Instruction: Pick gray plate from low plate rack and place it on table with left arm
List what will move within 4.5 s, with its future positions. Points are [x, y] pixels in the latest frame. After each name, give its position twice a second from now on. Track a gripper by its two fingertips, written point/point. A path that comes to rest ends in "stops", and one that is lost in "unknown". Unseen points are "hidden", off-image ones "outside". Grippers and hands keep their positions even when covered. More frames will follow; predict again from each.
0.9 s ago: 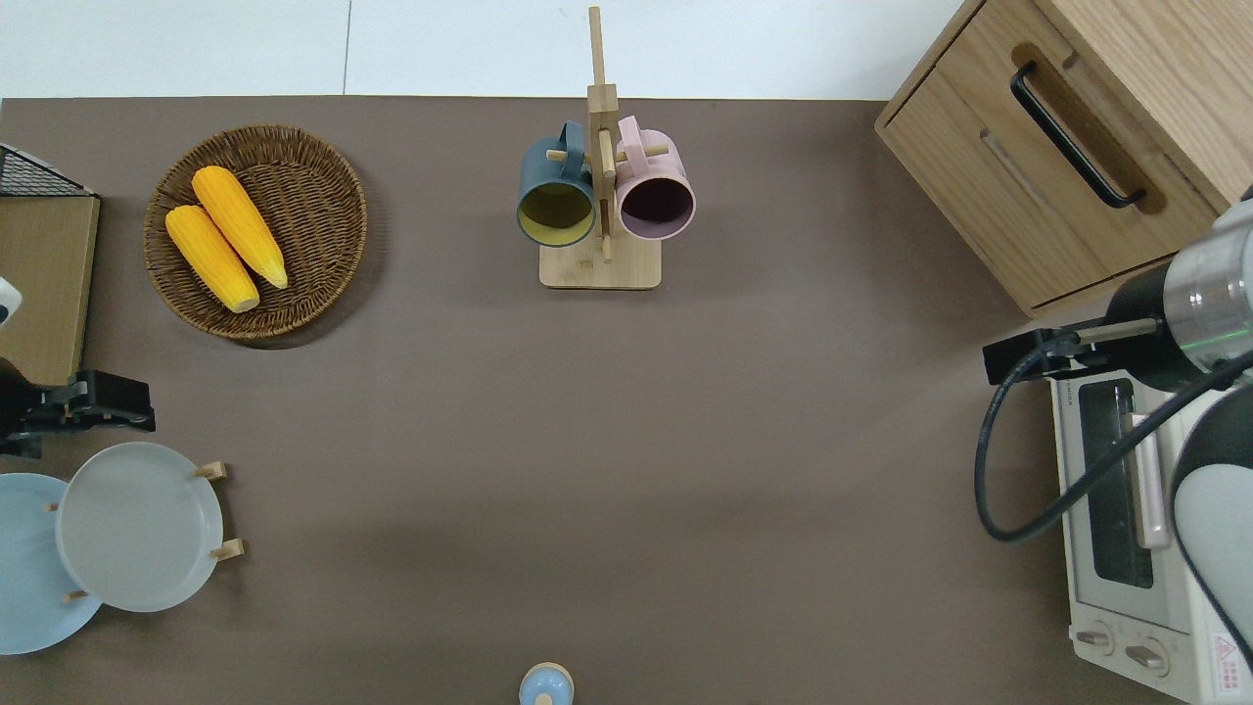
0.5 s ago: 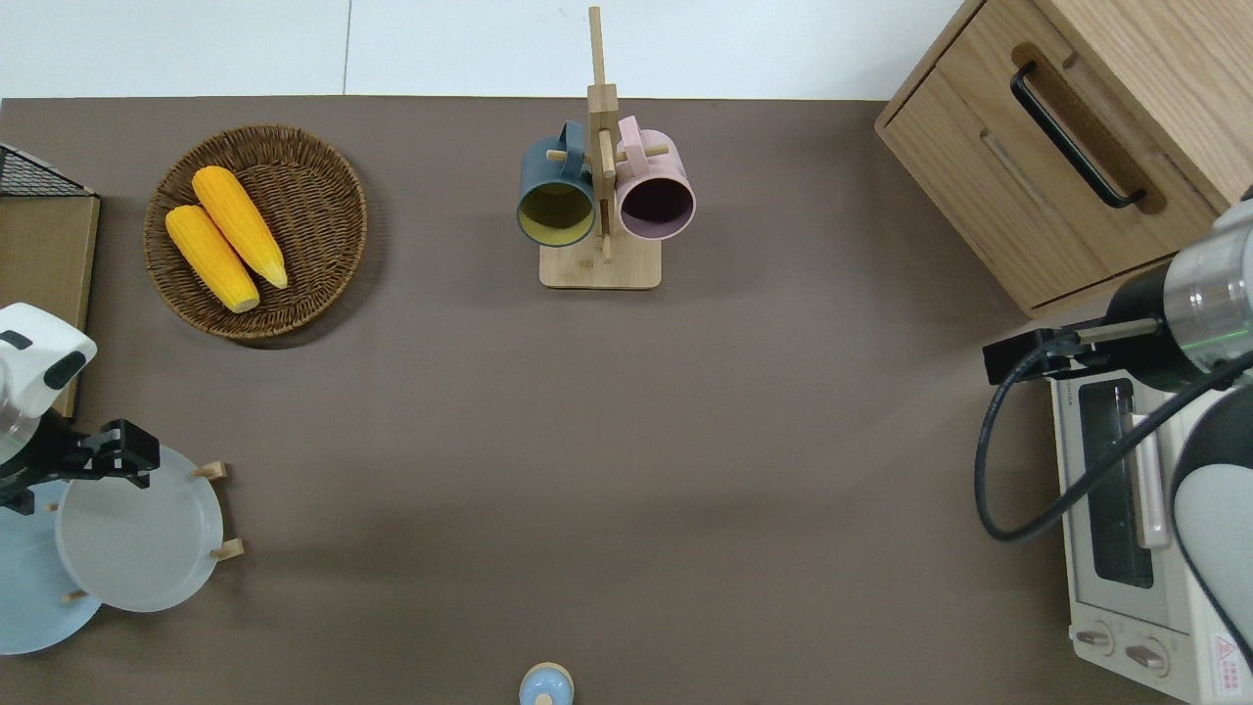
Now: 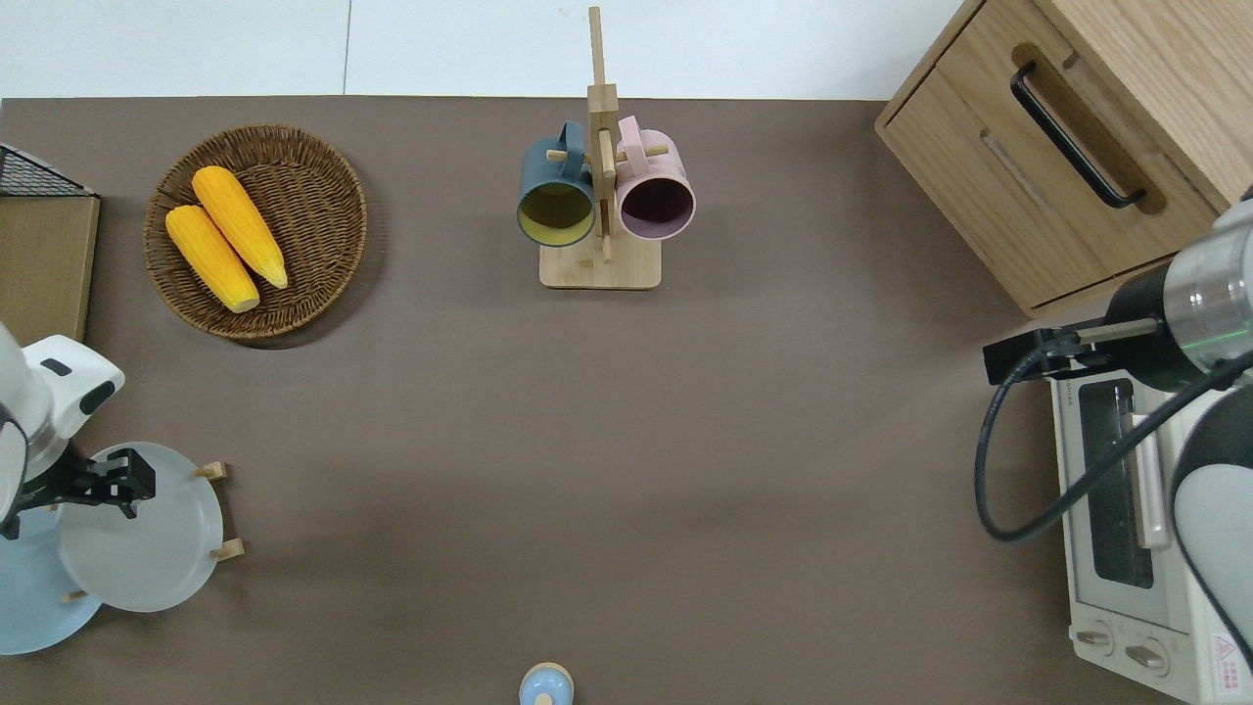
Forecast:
gray plate: [139, 527] [139, 527] [132, 526] [124, 525] [158, 516] [244, 493] [298, 493] [331, 508] [357, 510] [378, 504]
left gripper: [149, 488]/[131, 515] [125, 511]/[109, 535] [104, 518]/[90, 539] [83, 523]/[71, 542] [108, 516]/[97, 534] [190, 496]/[182, 513] [245, 499]/[240, 516] [282, 515]/[276, 533] [305, 508]/[300, 527] [322, 489]/[317, 511]

